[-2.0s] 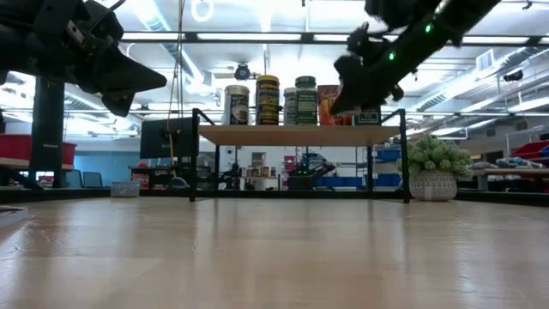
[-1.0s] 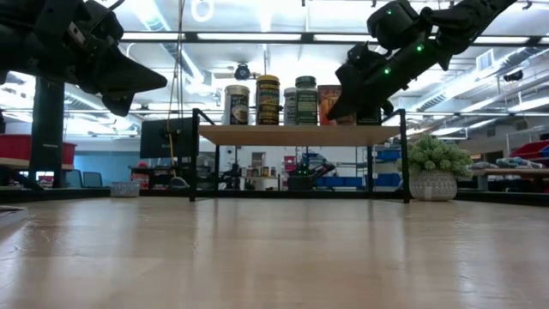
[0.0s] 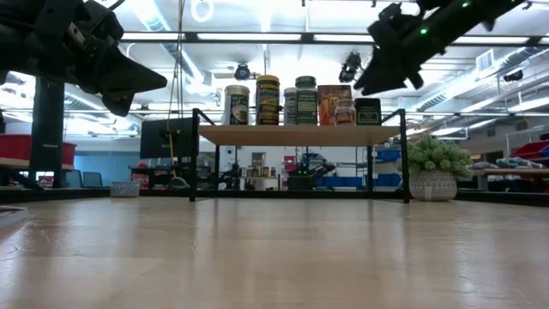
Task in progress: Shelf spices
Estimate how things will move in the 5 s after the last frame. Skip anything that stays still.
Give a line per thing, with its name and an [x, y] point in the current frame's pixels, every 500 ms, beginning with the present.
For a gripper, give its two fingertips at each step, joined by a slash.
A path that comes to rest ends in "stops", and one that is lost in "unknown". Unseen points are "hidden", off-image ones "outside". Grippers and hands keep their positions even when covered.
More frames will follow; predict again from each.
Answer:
robot's left gripper: [166, 79]/[166, 79] [166, 77]/[166, 77] [166, 78]/[166, 78] [165, 82]/[165, 82] [165, 82]/[165, 82] [166, 75]/[166, 75] [164, 60]/[164, 60] [138, 47]/[138, 47] [137, 60]/[137, 60] [142, 70]/[142, 69] [143, 70]/[143, 70]
robot's right gripper: [352, 86]/[360, 92] [349, 106]/[349, 106] [350, 121]/[350, 121] [355, 92]/[355, 93] [372, 60]/[371, 60] [420, 83]/[419, 84] [426, 96]/[425, 96] [433, 86]/[432, 87] [437, 81]/[436, 82] [435, 91]/[434, 92] [426, 107]/[426, 107]

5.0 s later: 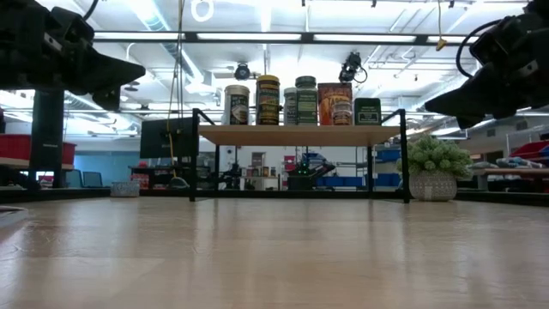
robot's right gripper: [426, 107]/[426, 107] [435, 97]/[434, 97] [441, 87]/[440, 88] [436, 95]/[435, 96] [443, 116]/[442, 117] [448, 166]/[447, 166] [442, 159]/[441, 160] stops

